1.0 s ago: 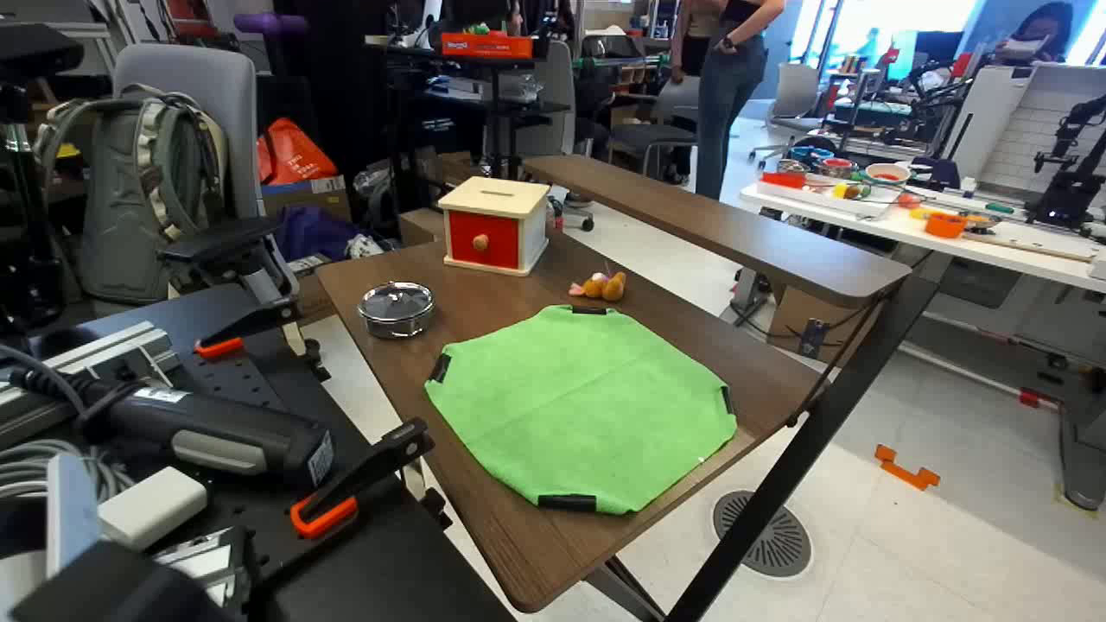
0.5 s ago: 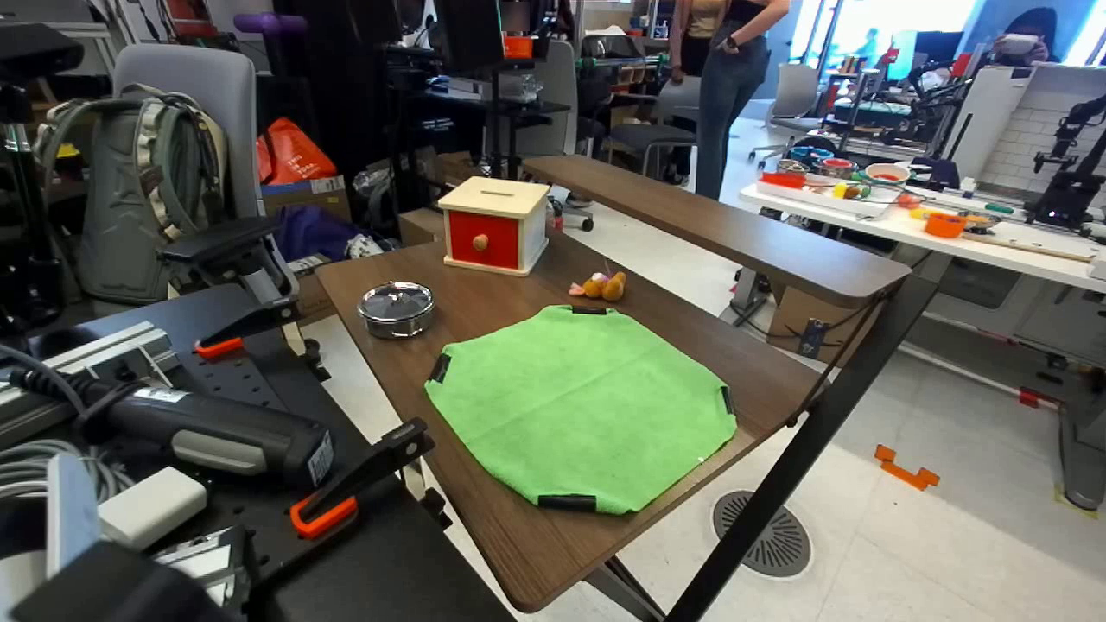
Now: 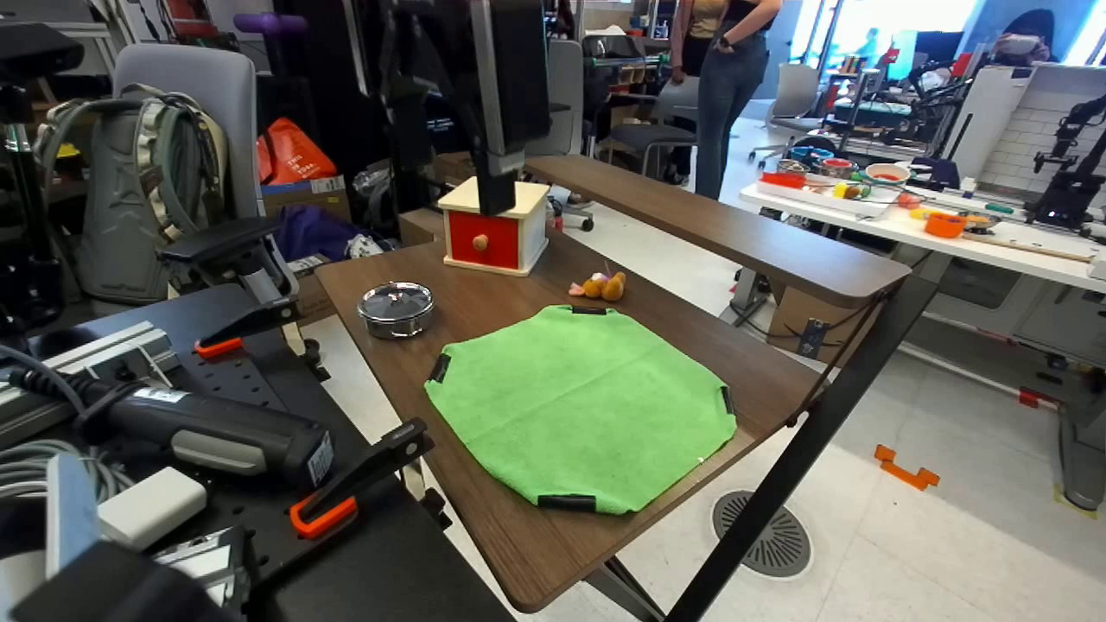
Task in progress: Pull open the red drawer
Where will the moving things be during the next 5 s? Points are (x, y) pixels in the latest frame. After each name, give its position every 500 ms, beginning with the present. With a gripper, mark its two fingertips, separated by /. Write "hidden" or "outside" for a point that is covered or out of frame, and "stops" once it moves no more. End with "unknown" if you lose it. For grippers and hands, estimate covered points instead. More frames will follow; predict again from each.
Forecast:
gripper: (496, 210)/(422, 168) (497, 273)/(433, 238) (502, 285)/(444, 262) (519, 274)/(463, 262) (521, 250)/(469, 240) (509, 247)/(457, 237) (505, 258)/(454, 247) (508, 268)/(458, 257) (504, 257)/(459, 248) (494, 257)/(475, 254) (484, 260)/(480, 260)

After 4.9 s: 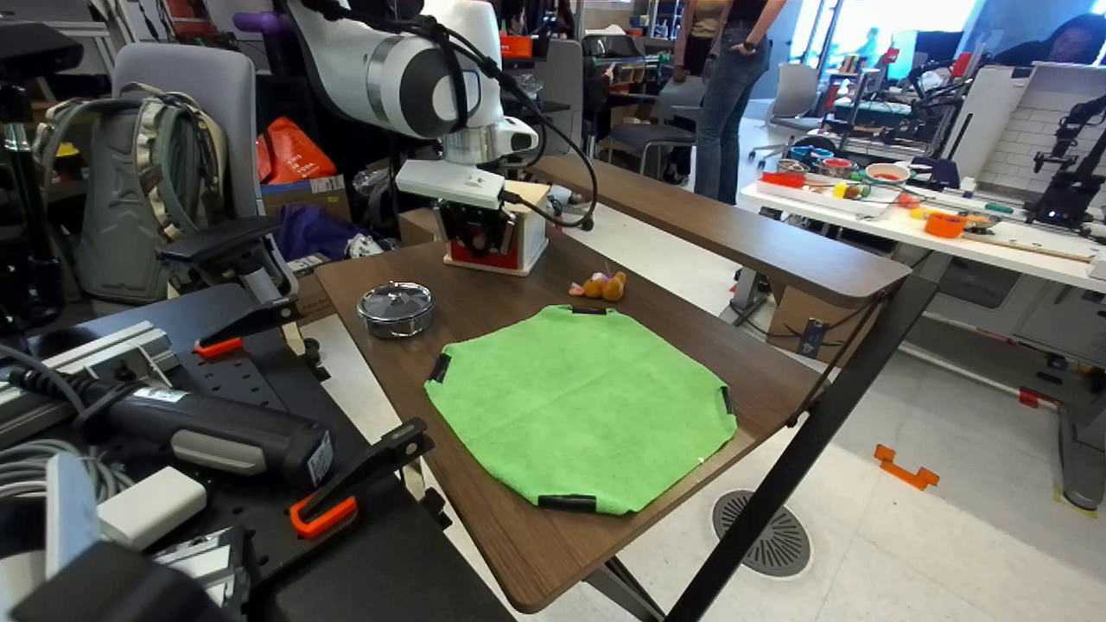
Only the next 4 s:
red drawer with wooden knob: (484, 238) (484, 240) (480, 245) (477, 251) (475, 253) stops
gripper: (484, 260)/(480, 260) (484, 262)/(479, 261) (480, 266)/(475, 265) (474, 275)/(469, 274) (473, 277)/(468, 276) (483, 290)/(477, 288) (520, 313)/(486, 303) (536, 306)/(480, 290) (544, 255)/(485, 241)

